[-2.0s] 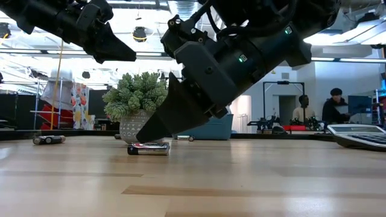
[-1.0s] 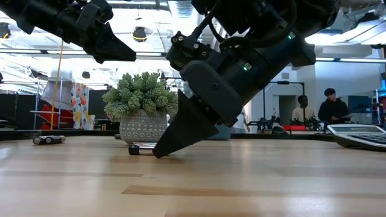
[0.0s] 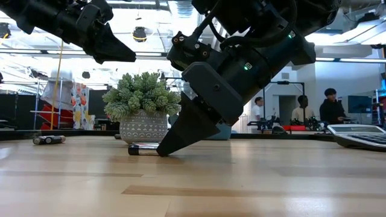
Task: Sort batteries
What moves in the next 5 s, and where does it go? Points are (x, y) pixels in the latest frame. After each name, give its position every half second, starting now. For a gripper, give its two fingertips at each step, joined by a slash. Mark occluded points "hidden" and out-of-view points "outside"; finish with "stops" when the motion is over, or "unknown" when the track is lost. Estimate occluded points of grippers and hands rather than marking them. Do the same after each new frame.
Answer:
silver and black battery: (148, 150) (147, 150) (145, 138) hidden hidden hidden hidden hidden hidden hidden hidden
robot's right gripper: (162, 155)/(164, 154) (161, 154)/(163, 153) (160, 142)/(161, 142) (177, 97)/(177, 97) (245, 53)/(243, 55) outside/(363, 1) outside outside outside outside/(303, 8) (228, 26)/(230, 33)

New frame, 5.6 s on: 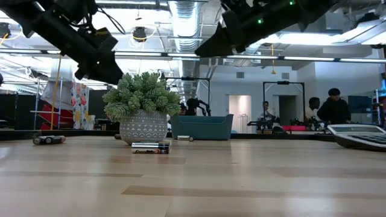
silver and black battery: (45, 140) (45, 140) (45, 140) (45, 140) (45, 140) (42, 140) (43, 140) (42, 139) (69, 100) (118, 51) (147, 34)
black and copper battery: (55, 140) (55, 140) (55, 140) (55, 140) (55, 140) (60, 140) (57, 140) (79, 140) (102, 141) (117, 142) (119, 142)
robot's left gripper: (121, 82)/(126, 80) (100, 87)/(102, 83) (50, 112)/(54, 109) (36, 125)/(42, 125) (41, 131)/(47, 131) (34, 141)/(41, 142) (27, 148)/(31, 149) (24, 141)/(26, 142) (61, 107)/(61, 107) (134, 35)/(133, 33) (224, 31)/(224, 28)
robot's right gripper: (195, 53)/(200, 55) (197, 60)/(201, 61) (199, 64)/(203, 65) (200, 65)/(204, 66) (200, 65)/(204, 66) (199, 64)/(204, 65) (199, 64)/(204, 65) (199, 64)/(204, 65) (205, 36)/(208, 40) outside/(241, 4) outside

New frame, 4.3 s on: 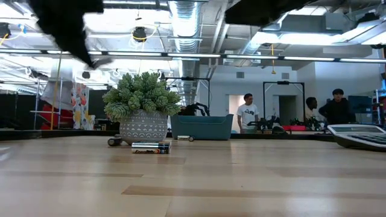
silver and black battery: (100, 63) (147, 34) hidden hidden hidden hidden hidden hidden hidden hidden hidden
robot's left gripper: (99, 66)/(98, 64) (186, 19)/(185, 16) (296, 35)/(297, 31) outside outside outside outside outside outside outside outside
robot's right gripper: (226, 13)/(226, 20) outside outside outside outside outside outside outside outside outside outside

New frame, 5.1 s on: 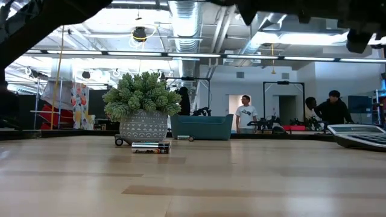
black and copper battery: (155, 146) (155, 146) (155, 146) (155, 146) (155, 146) (155, 146) (155, 146) (155, 146) (155, 145) (164, 106) (188, 64)
robot's left gripper: outside outside (252, 25)/(252, 25) (147, 35)/(147, 35) (110, 29)/(110, 29) (106, 30)/(106, 30) (106, 32)/(106, 32) (106, 32)/(106, 32) (106, 32)/(106, 32) (105, 35)/(105, 35) (107, 41)/(107, 41)
robot's right gripper: outside outside outside outside (190, 68)/(190, 73) (160, 136)/(163, 135) (159, 141)/(162, 141) (161, 152)/(163, 151) (162, 152)/(163, 152) (168, 111)/(168, 111) (193, 52)/(193, 52)

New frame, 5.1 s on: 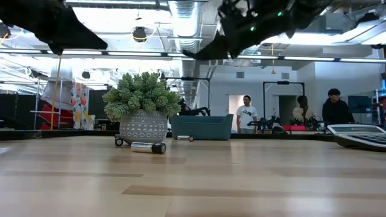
robot's left gripper: (109, 45)/(109, 45) (114, 50)/(114, 50) (112, 54)/(112, 54) (110, 58)/(110, 58) (107, 62)/(107, 62) (102, 70)/(102, 70) (92, 124)/(93, 125) (104, 139)/(110, 147) (108, 139)/(116, 148) (103, 146)/(108, 152) (108, 149)/(112, 155)
robot's right gripper: (196, 57)/(196, 57) (200, 87)/(201, 87) (194, 92)/(201, 93) (182, 86)/(188, 87) (177, 78)/(184, 79) (209, 64)/(214, 70) (210, 64)/(214, 69) (211, 64)/(214, 70) (211, 65)/(214, 70) stops

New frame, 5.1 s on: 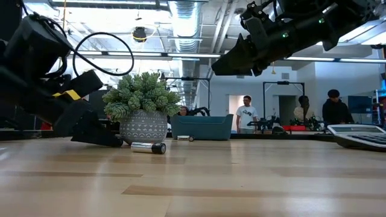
black and copper battery: (119, 142) hidden hidden (120, 141) (128, 108) (137, 76) (145, 43) (179, 72) hidden hidden hidden
robot's left gripper: (111, 147)/(114, 154) (114, 149)/(116, 155) (114, 150)/(116, 155) (110, 148)/(113, 152) (109, 115)/(107, 110) (115, 47)/(109, 35) (148, 53)/(148, 46) (179, 75)/(182, 72) (189, 100)/(196, 98) (180, 87)/(184, 84) (147, 37)/(147, 29)
robot's right gripper: (212, 68)/(215, 73) (212, 68)/(215, 73) (212, 68)/(215, 73) (212, 68)/(215, 73) (212, 68)/(215, 73) (212, 67)/(215, 72) (212, 68)/(215, 72) (213, 69)/(216, 73) (217, 67)/(219, 71) (219, 69)/(221, 73) (218, 61)/(218, 68)

